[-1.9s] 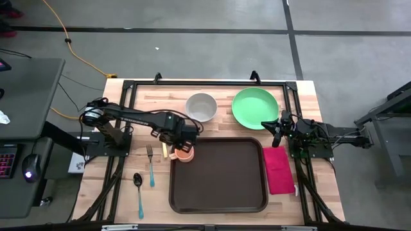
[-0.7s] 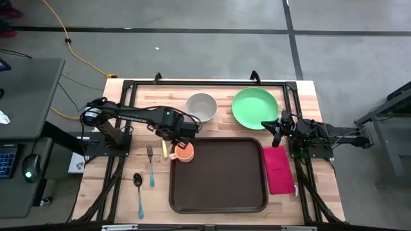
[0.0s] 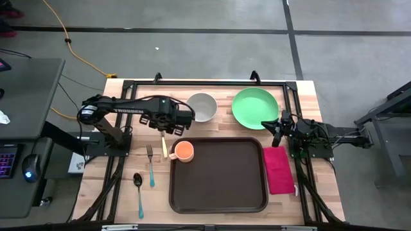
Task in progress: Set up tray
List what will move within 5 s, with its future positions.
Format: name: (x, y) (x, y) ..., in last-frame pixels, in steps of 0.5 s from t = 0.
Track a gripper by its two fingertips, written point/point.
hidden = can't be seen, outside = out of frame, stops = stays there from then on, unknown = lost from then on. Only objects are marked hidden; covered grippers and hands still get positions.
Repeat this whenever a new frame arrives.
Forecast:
robot's left gripper: (158, 124)/(166, 127) (165, 115)/(173, 118) (171, 101)/(179, 104) (170, 93)/(177, 95) (167, 90)/(174, 92) (164, 86)/(171, 89) (162, 82)/(169, 84) (167, 87)/(173, 89) (171, 90)/(177, 92) (174, 92)/(179, 94) (179, 91)/(184, 93)
robot's right gripper: (261, 124)/(261, 124) (261, 123)/(261, 123) (263, 120)/(263, 120) (264, 117)/(264, 117) (264, 116)/(264, 116) (265, 114)/(265, 114) (267, 110)/(267, 110) stops

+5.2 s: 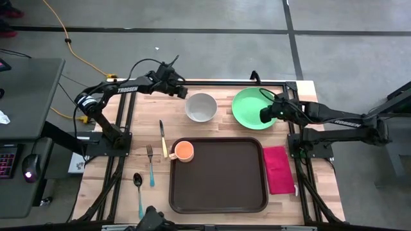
robot's left gripper: (183, 91)/(188, 93) (186, 83)/(191, 86) (184, 81)/(188, 84) (180, 81)/(183, 85) (177, 85)/(180, 90) (171, 91)/(173, 96) (167, 98)/(169, 103) (163, 104)/(165, 109) (161, 108)/(162, 113) (162, 112)/(163, 117) (161, 114)/(162, 119)
robot's right gripper: (267, 107)/(267, 107) (267, 107)/(267, 107) (271, 111)/(271, 111) (272, 112)/(272, 112) (271, 113)/(271, 113) (271, 113)/(271, 113) (273, 115)/(273, 115) (275, 116)/(277, 116) stops

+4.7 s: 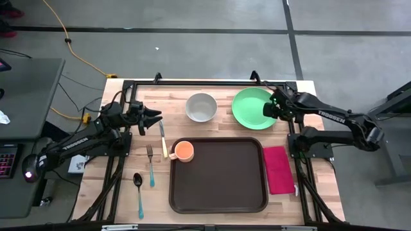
robot's right gripper: (273, 117)/(278, 118) (273, 117)/(278, 117) (273, 116)/(278, 117) (271, 116)/(275, 117) (269, 118)/(273, 119) (270, 121)/(274, 122) (271, 125)/(275, 127) (269, 126)/(273, 128) (267, 128)/(271, 130) (266, 121)/(270, 124) (278, 102)/(282, 104)

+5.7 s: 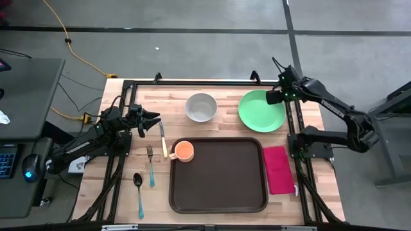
robot's right gripper: (275, 98)/(280, 97) (276, 98)/(280, 98) (273, 101)/(278, 101) (275, 103)/(279, 103) (276, 104)/(281, 104) (277, 105)/(282, 105) (275, 108)/(280, 109) (275, 105)/(279, 105) (280, 106)/(285, 106) (277, 110)/(282, 110) (278, 110)/(278, 110)

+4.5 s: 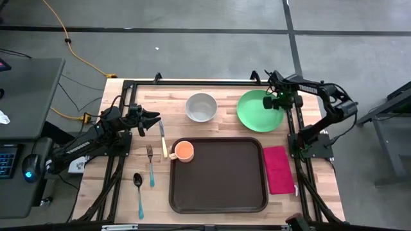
green plate: (260, 111) (258, 110) (257, 110) (258, 109) (260, 109) (258, 109) (255, 113) (251, 118) (244, 126) (236, 137) (231, 150)
robot's right gripper: (277, 110)/(282, 110) (278, 110)/(278, 110) (278, 111)/(278, 111) (282, 110)/(282, 110) (282, 110)/(282, 110) (281, 110)/(281, 110) (279, 116)/(279, 116) (275, 122)/(275, 122) (267, 129)/(267, 129) (259, 138)/(259, 138) (258, 151)/(258, 151)

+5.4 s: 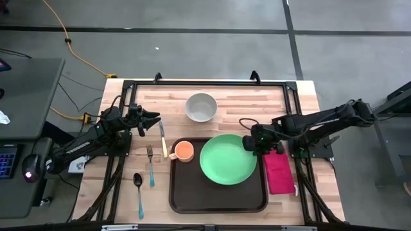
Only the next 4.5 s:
green plate: (228, 159) (226, 162) (223, 168) (220, 173) (218, 175) (216, 176) (215, 175) stops
robot's right gripper: (252, 156)/(252, 156) (250, 157)/(250, 157) (244, 161)/(244, 161) (242, 164)/(242, 164) (242, 164)/(242, 164) (238, 166)/(238, 166) (236, 165)/(236, 165) (235, 167)/(235, 167) stops

